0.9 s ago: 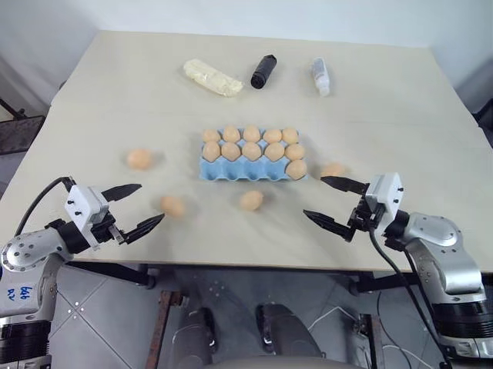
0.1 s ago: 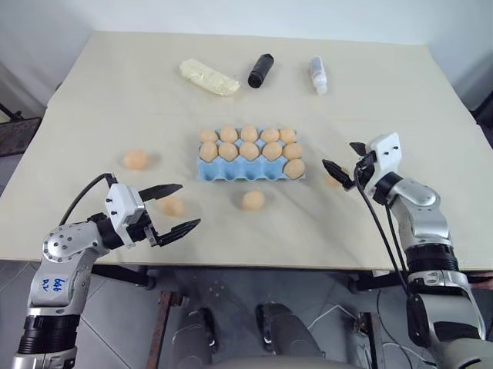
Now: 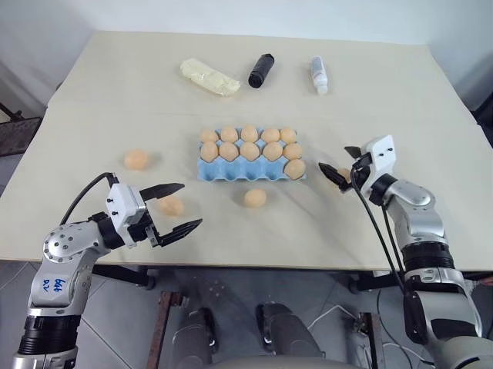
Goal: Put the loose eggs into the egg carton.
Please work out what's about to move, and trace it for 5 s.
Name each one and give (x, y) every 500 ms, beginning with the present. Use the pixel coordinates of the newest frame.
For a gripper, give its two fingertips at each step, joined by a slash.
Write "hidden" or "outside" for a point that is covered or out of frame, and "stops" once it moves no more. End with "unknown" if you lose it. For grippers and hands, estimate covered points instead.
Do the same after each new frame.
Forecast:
brown egg: (341, 178) (334, 175) (297, 167) (276, 167) stops
brown egg: (255, 198) (252, 201) (251, 200) (254, 202) (256, 206) (256, 205) (252, 204) (248, 181) (247, 161) (250, 167) (253, 169)
left gripper: (185, 185)/(203, 219) (185, 186)/(203, 220) (179, 183)/(200, 216) (174, 183)/(196, 215) (188, 187)/(205, 221) (185, 194)/(200, 226) (172, 197)/(192, 228) (171, 196)/(191, 226) (160, 197)/(182, 226) (131, 205)/(158, 229) (147, 200)/(169, 220)
right gripper: (344, 148)/(318, 162) (328, 154)/(309, 167) (286, 148)/(272, 162) (277, 142)/(259, 163) (314, 175)/(296, 203) (294, 193)/(281, 225) (257, 188)/(247, 219) (249, 168)/(239, 189) (257, 156)/(248, 179) (283, 180)/(274, 214) (292, 185)/(281, 220)

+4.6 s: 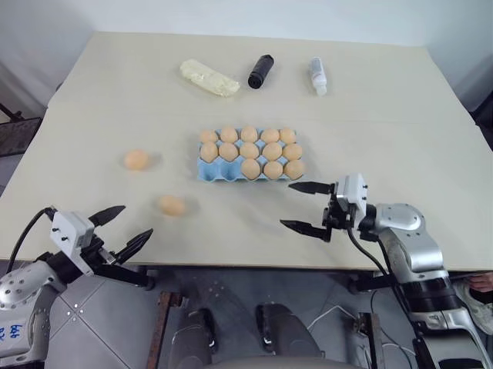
brown egg: (172, 206) (174, 205) (176, 204) (199, 189) (225, 174) (234, 168) stops
brown egg: (136, 160) (139, 159) (143, 158) (144, 158) (144, 158) (143, 158) (143, 158) (145, 158) (170, 155) (209, 157) (213, 165)
left gripper: (126, 206)/(153, 229) (152, 199)/(173, 218) (179, 192)/(193, 206) (192, 175)/(210, 193) (206, 158)/(226, 182) (178, 151)/(203, 172) (155, 144)/(183, 157) (140, 140)/(169, 147) (174, 143)/(187, 149) (210, 137)/(224, 153) (203, 136)/(223, 158)
right gripper: (288, 185)/(280, 221) (293, 184)/(282, 219) (297, 184)/(283, 218) (296, 181)/(281, 216) (295, 179)/(278, 213) (289, 181)/(273, 215) (284, 180)/(269, 214) (281, 180)/(266, 212) (283, 179)/(267, 212) (284, 177)/(266, 209) (284, 177)/(266, 208)

